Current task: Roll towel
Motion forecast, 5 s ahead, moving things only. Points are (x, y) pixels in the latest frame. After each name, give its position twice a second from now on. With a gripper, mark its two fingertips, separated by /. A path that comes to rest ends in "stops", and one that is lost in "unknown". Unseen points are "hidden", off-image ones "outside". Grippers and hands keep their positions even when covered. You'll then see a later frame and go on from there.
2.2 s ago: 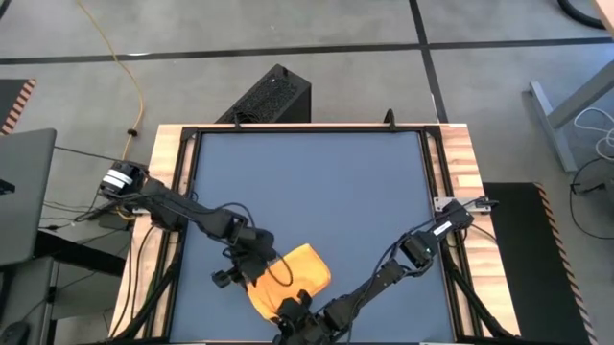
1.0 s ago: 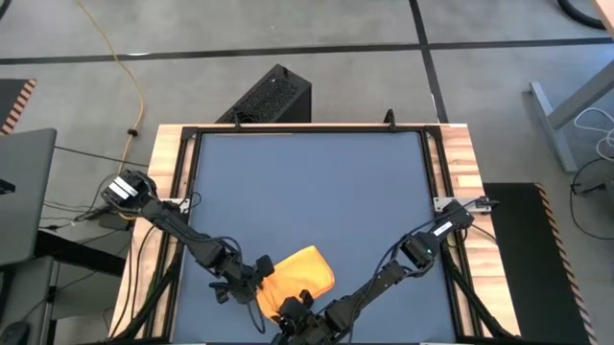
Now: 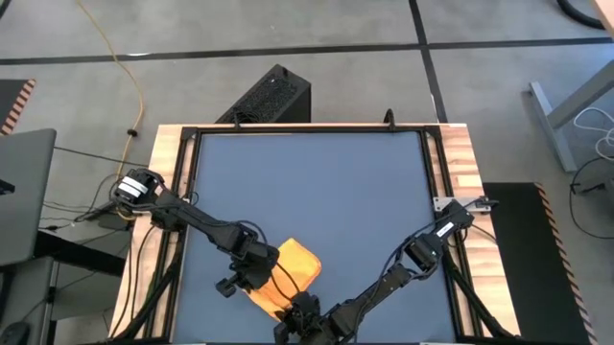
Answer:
robot's left gripper: (246, 290)/(245, 291) (246, 281)/(238, 288) (246, 288)/(241, 293) (248, 302)/(242, 306) (256, 291)/(244, 301) (256, 288)/(249, 295) (245, 288)/(245, 288) (246, 286)/(246, 286) (247, 285)/(246, 285) (247, 281)/(247, 281) (249, 279)/(249, 279)
robot's right gripper: (280, 318)/(281, 317) (280, 315)/(281, 314) (280, 314)/(282, 313) (280, 314)/(282, 313) (280, 314)/(281, 313) (279, 312)/(281, 312) (280, 313)/(282, 312) (280, 312)/(282, 311) (283, 309)/(290, 303) (278, 313)/(284, 304) (264, 303)/(269, 289)

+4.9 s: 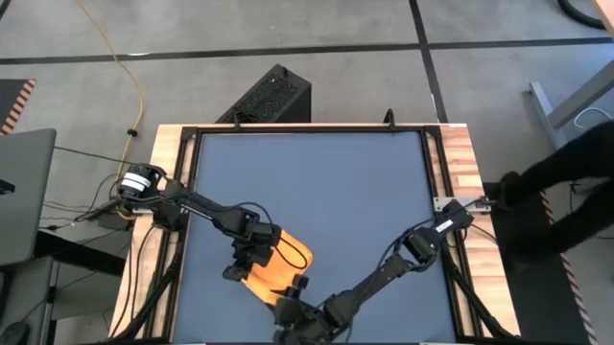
robot's left gripper: (249, 279)/(249, 279) (250, 278)/(249, 279) (244, 267)/(240, 273) (255, 270)/(250, 276) (261, 274)/(253, 282) (264, 267)/(255, 277) (261, 265)/(259, 268) (253, 270)/(253, 270) (248, 271)/(248, 271) stops
robot's right gripper: (266, 305)/(271, 292) (264, 306)/(270, 290) (275, 298)/(276, 296) (278, 299)/(280, 297) (280, 300)/(282, 298) (280, 300)/(281, 299) (279, 301)/(281, 300) (276, 304)/(281, 299) (279, 301)/(290, 290) (272, 305)/(276, 290) (275, 295)/(279, 281)

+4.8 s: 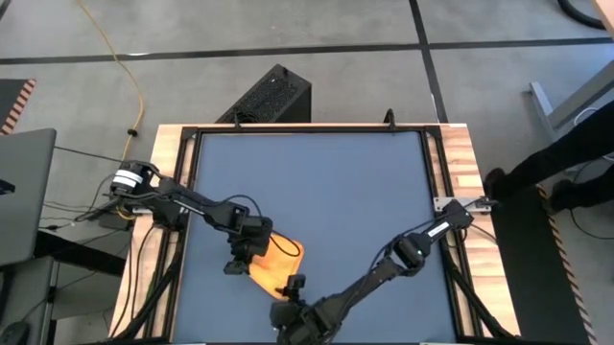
robot's left gripper: (246, 274)/(246, 274) (243, 273)/(242, 275) (240, 266)/(237, 270) (253, 270)/(248, 275) (256, 266)/(246, 278) (257, 270)/(250, 279) (254, 274)/(254, 274) (245, 283)/(245, 283) (246, 278)/(246, 278) stops
robot's right gripper: (272, 303)/(274, 288) (278, 285)/(280, 279) (278, 288)/(279, 287) (274, 293)/(275, 291) (273, 293)/(274, 291) (271, 297)/(272, 295) (271, 299)/(272, 297) (270, 306)/(276, 300) (274, 311)/(281, 298) (263, 307)/(264, 293) (266, 299)/(268, 288)

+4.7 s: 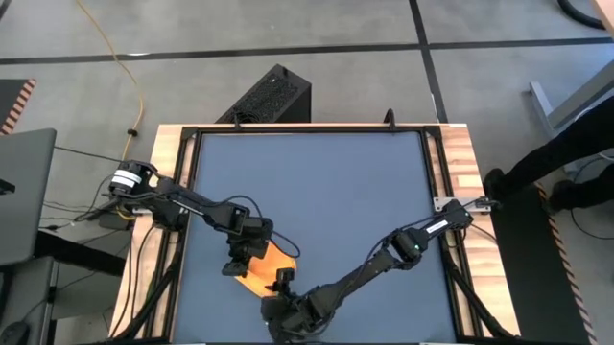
orange towel: (266, 269) (265, 269) (265, 269) (265, 269) (265, 269) (266, 270) (268, 272) (270, 274) (266, 275) (260, 275) (253, 276)
robot's left gripper: (246, 275)/(246, 275) (247, 273)/(245, 277) (240, 260)/(236, 265) (239, 250)/(235, 255) (246, 255)/(242, 261) (242, 272)/(237, 278) (248, 268)/(241, 277) (245, 272)/(245, 272) (238, 276)/(238, 276) (231, 278)/(231, 278) (225, 278)/(225, 278)
robot's right gripper: (264, 300)/(265, 287) (267, 295)/(268, 293) (268, 296)/(268, 294) (270, 296)/(271, 294) (272, 296)/(273, 294) (270, 298)/(271, 296) (264, 303)/(265, 301) (267, 305)/(268, 304) (267, 307)/(269, 305) (262, 309)/(264, 306) (263, 318)/(270, 306)

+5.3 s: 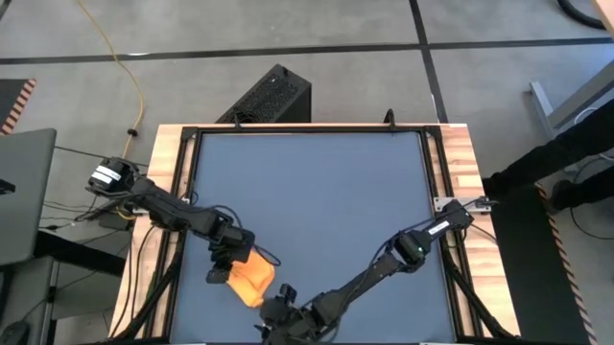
robot's left gripper: (225, 276)/(225, 277) (225, 275)/(225, 275) (226, 274)/(226, 274) (227, 274)/(225, 277) (227, 270)/(221, 277) (230, 258)/(223, 266) (238, 267)/(231, 276) (239, 280)/(232, 288) (240, 276)/(234, 283) (239, 276)/(239, 276) (240, 275)/(240, 275)
robot's right gripper: (253, 325)/(260, 309) (248, 307)/(250, 289) (250, 306)/(248, 289) (252, 290)/(253, 287) (255, 295)/(256, 294) (256, 295)/(257, 294) (256, 306)/(257, 304) (255, 307)/(256, 305) (253, 307)/(254, 306) (252, 311)/(257, 306) (264, 316)/(269, 310)

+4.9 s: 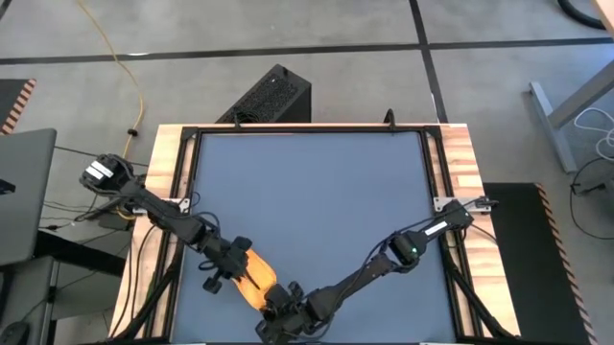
orange towel: (253, 279) (252, 278) (253, 274) (252, 272) (252, 271) (261, 273) (264, 275) (265, 275) (265, 276) (264, 280) (263, 283)
robot's left gripper: (240, 275)/(240, 275) (240, 274)/(240, 274) (242, 271)/(242, 271) (243, 271)/(242, 272) (239, 270)/(236, 275) (242, 265)/(238, 271) (246, 274)/(239, 281) (257, 269)/(245, 282) (255, 272)/(247, 281) (247, 278)/(247, 278) (245, 284)/(243, 286)
robot's right gripper: (261, 315)/(266, 309) (262, 321)/(264, 311) (253, 307)/(253, 290) (252, 292)/(254, 275) (257, 290)/(258, 288) (266, 297)/(267, 295) (268, 297)/(269, 295) (268, 298)/(269, 296) (268, 299)/(269, 297) (269, 302)/(270, 300) (270, 307)/(272, 304)

